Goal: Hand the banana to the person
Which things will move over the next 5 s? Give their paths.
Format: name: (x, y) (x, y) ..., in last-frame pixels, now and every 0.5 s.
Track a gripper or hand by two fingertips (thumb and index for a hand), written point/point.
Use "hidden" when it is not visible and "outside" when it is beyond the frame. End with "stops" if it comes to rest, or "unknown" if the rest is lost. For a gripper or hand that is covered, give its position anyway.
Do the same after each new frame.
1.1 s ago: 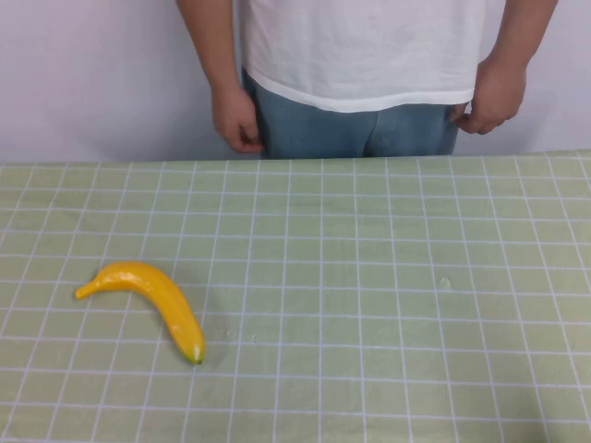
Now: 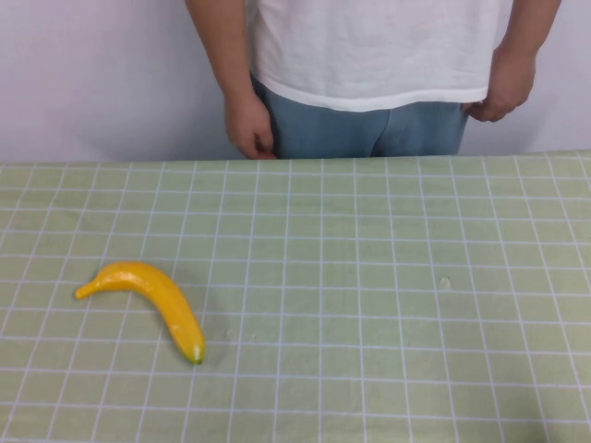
yellow banana: (155, 291) (155, 291) (155, 291) (155, 291) (155, 291) (155, 291) (155, 291) (160, 289) (181, 279) (140, 168) (264, 98)
hand on the left: (268, 149)/(275, 158) (268, 149)/(275, 158) (268, 149)/(275, 158) (269, 149)/(276, 158) (270, 150)/(278, 158) (269, 150)/(277, 158) (270, 149)/(278, 157) (284, 149)/(293, 159) (325, 169)/(356, 192) (250, 206)/(318, 271) (235, 197)/(307, 261)
robot's left gripper: outside outside outside outside (50, 244)/(50, 244) (76, 228)/(93, 244) (132, 251)/(151, 287) (145, 260)/(160, 296) (156, 279)/(165, 297) (109, 197)/(128, 208) (211, 138)/(234, 151)

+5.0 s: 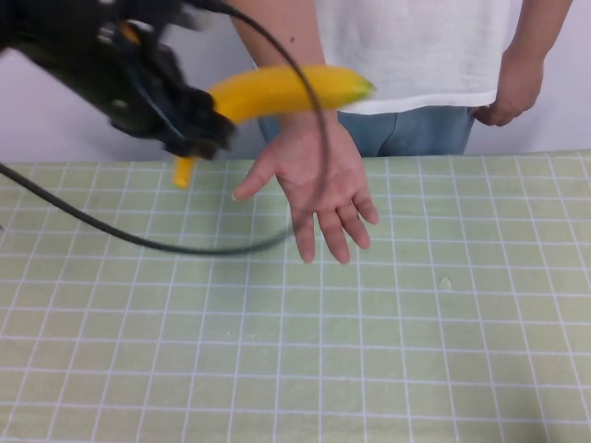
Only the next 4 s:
yellow banana: (264, 98) (304, 163) (301, 175) (307, 179) (311, 177) (314, 178) (311, 178) (306, 177) (303, 176)
hand on the left: (235, 197)/(307, 261) (236, 195)/(298, 243) (252, 197)/(297, 209) (287, 185)/(312, 184) (291, 174)/(319, 177) (300, 178)/(325, 176) (303, 180)/(325, 175) (301, 179)/(320, 174) (297, 178)/(317, 174)
robot's left gripper: (211, 138)/(234, 151) (257, 214)/(281, 226) (249, 172)/(287, 194) (149, 171)/(149, 172) (35, 361)/(35, 361) (23, 372)/(23, 372) outside outside outside

